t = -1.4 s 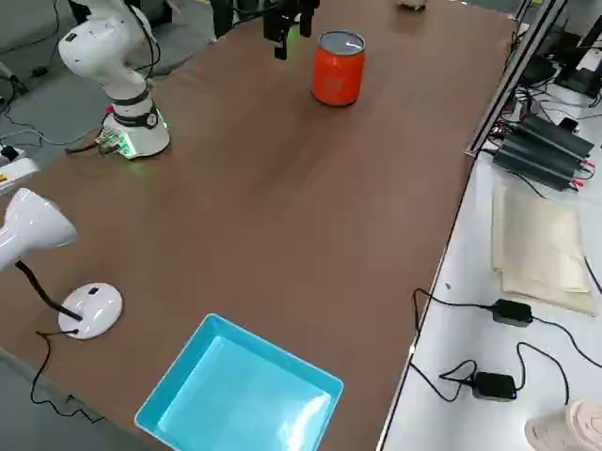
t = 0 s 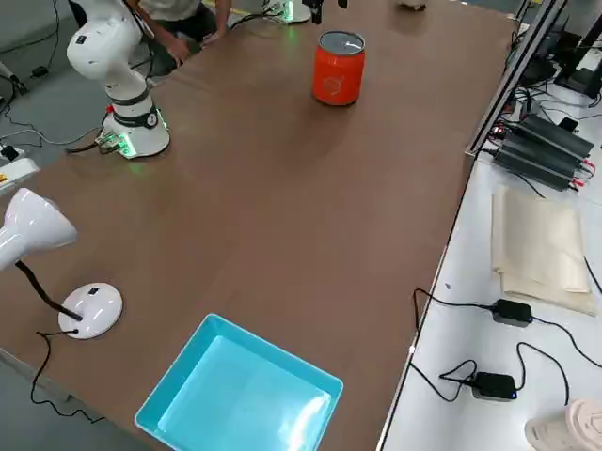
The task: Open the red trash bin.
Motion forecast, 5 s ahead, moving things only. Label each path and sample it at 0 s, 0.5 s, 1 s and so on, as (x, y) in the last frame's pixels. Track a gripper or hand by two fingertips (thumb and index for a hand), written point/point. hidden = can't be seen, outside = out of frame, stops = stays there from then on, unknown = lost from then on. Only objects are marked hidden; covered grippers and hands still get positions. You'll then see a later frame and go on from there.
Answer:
black robot gripper: (317, 23)/(343, 8) (323, 12)/(338, 4) (324, 9)/(340, 7) (318, 16)/(352, 19) (317, 23)/(358, 28) (322, 30)/(355, 31) (326, 36)/(354, 33) (330, 42)/(354, 34) (335, 46)/(353, 35) (343, 41)/(351, 34) (340, 36)/(353, 29)
human hand on the left: (189, 54)/(180, 66) (182, 43)/(176, 53) (178, 37)/(173, 46) outside outside outside outside outside outside outside outside
human hand on the right: (205, 39)/(202, 48) outside outside outside (198, 12)/(207, 17) (196, 12)/(206, 17) stops

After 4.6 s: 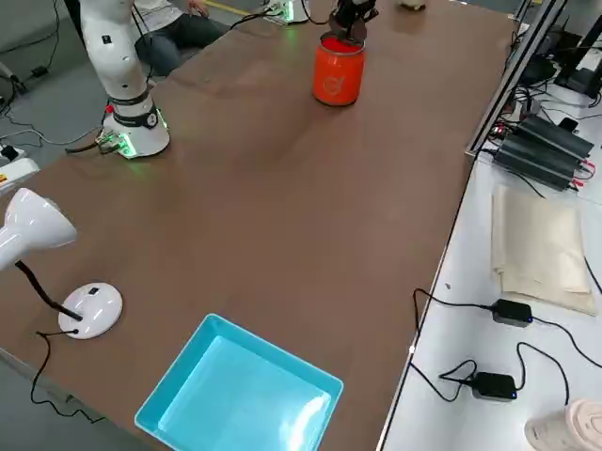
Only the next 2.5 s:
black robot gripper: (344, 39)/(351, 34) (339, 35)/(353, 28) (333, 32)/(355, 23) (322, 35)/(348, 23) (300, 49)/(325, 32) (283, 60)/(308, 39)

